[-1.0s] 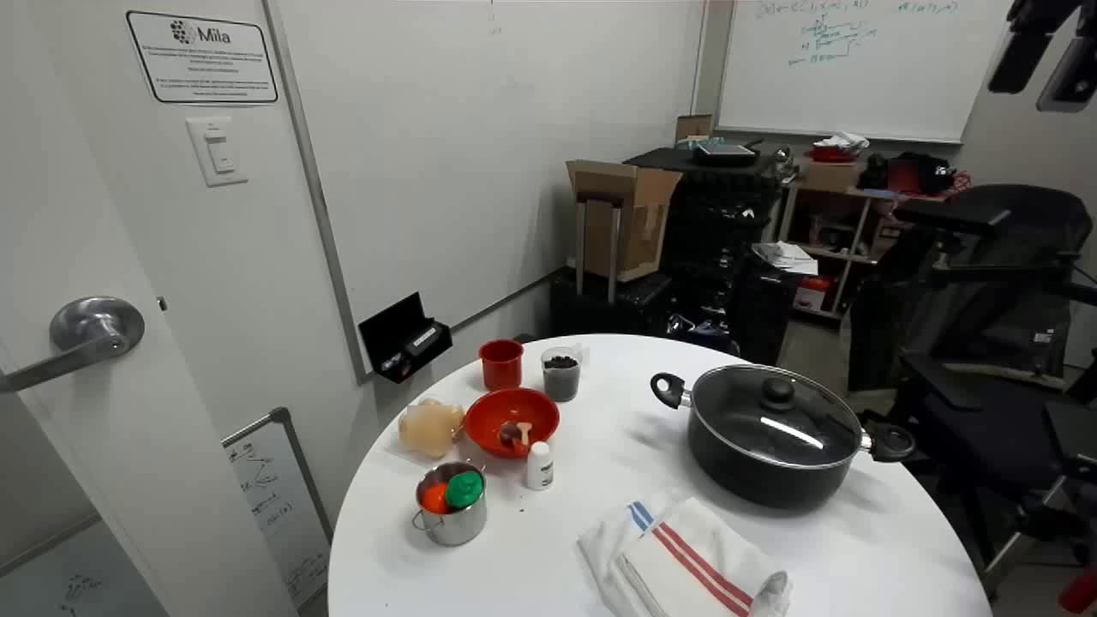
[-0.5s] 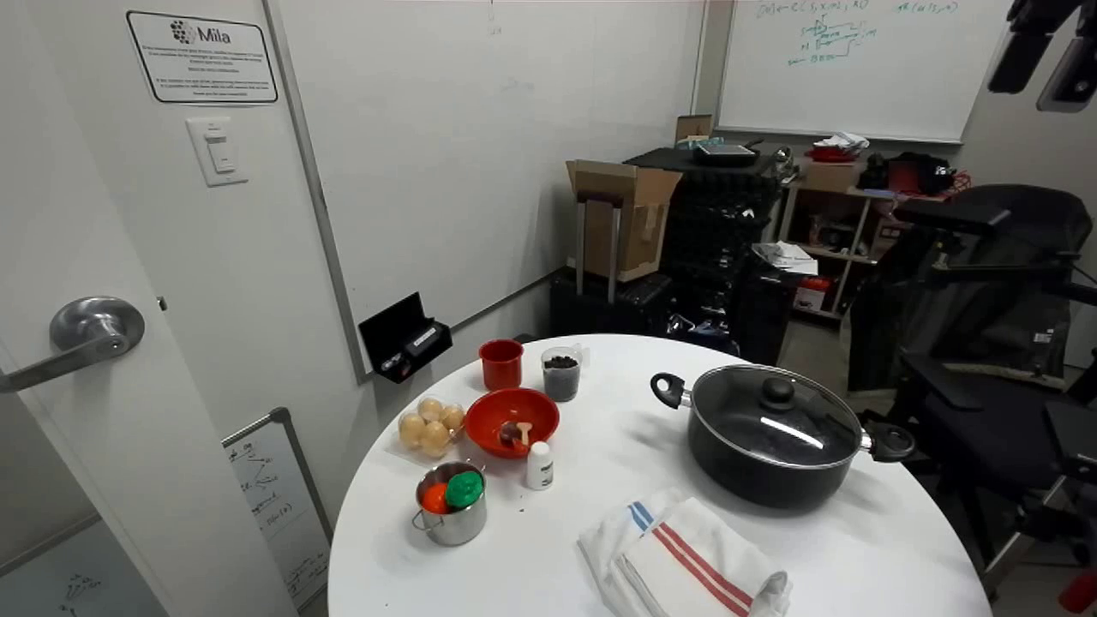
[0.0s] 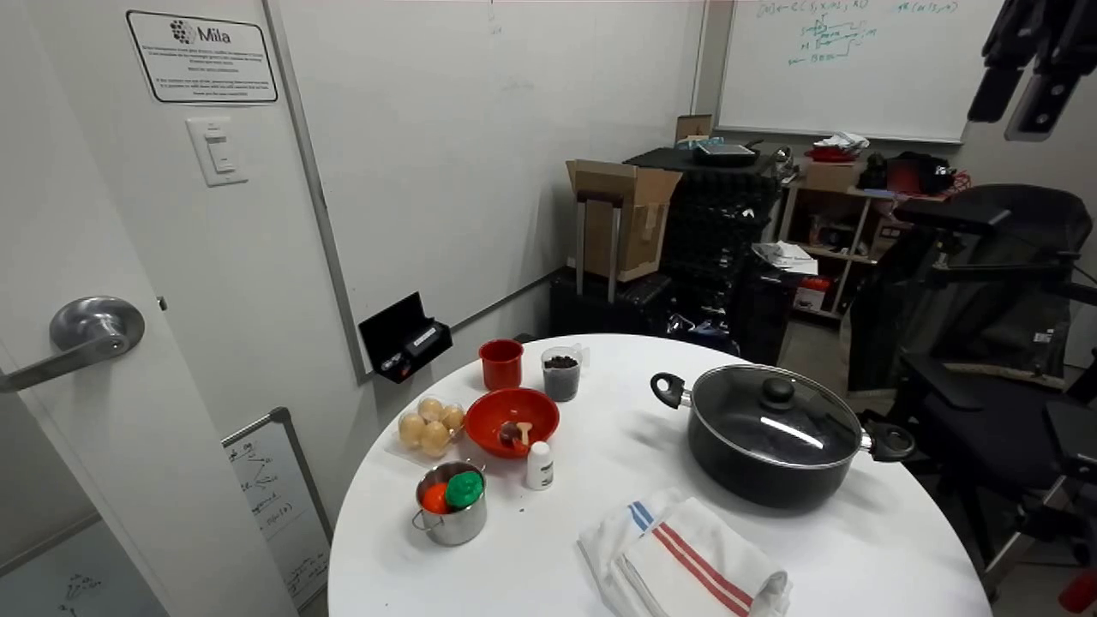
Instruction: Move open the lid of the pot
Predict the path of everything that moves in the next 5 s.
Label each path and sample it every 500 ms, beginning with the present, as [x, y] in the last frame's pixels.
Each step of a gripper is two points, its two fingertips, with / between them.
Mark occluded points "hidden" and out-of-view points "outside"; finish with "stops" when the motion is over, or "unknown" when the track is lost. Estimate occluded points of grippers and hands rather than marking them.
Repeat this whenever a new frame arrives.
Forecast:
glass pot lid with black knob: [775, 415] [775, 415] [775, 415] [775, 415] [775, 415] [775, 415] [775, 415] [775, 415] [773, 413] [769, 399] [759, 391]
gripper: [978, 118]/[1013, 137] [905, 200]/[911, 218] [860, 266]/[844, 282] [829, 312]/[799, 328] [811, 347]/[773, 364] [809, 370]/[768, 386] [800, 381]/[760, 397] [788, 388]/[764, 398] [785, 388]/[763, 396] [783, 372]/[760, 379] [772, 357]/[752, 366]

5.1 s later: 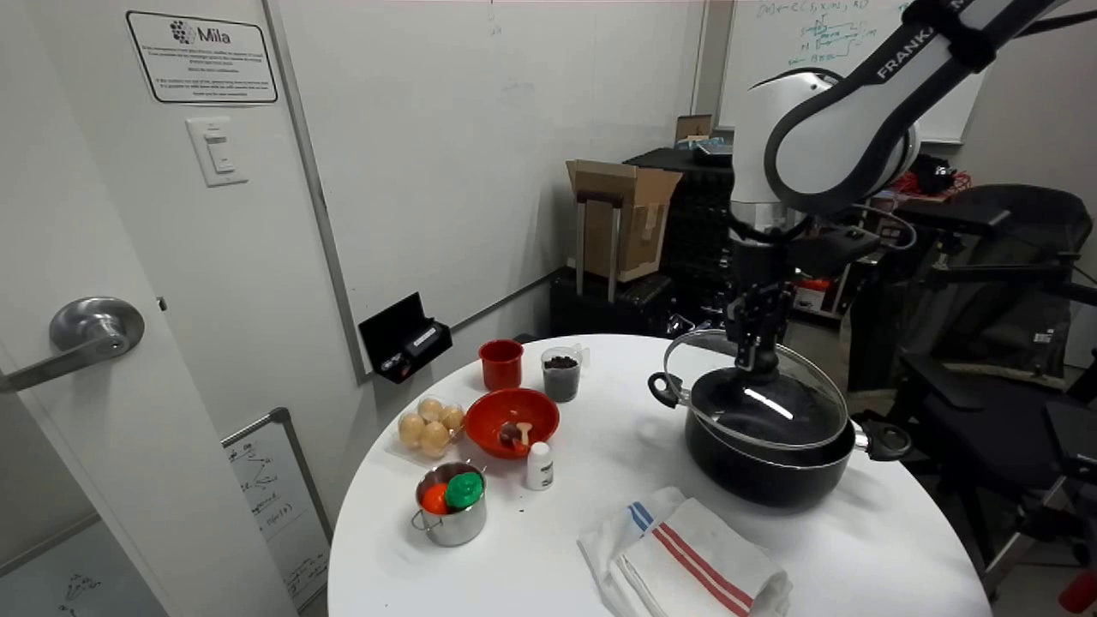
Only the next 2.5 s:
glass pot lid with black knob: [756, 389] [745, 413] [720, 448] [686, 487] [670, 512] [655, 538]
gripper: [765, 356]/[746, 367] [748, 370]/[737, 390] [714, 398]/[708, 424] [674, 445]/[673, 473] [650, 483]/[649, 512] [644, 503]/[643, 531]

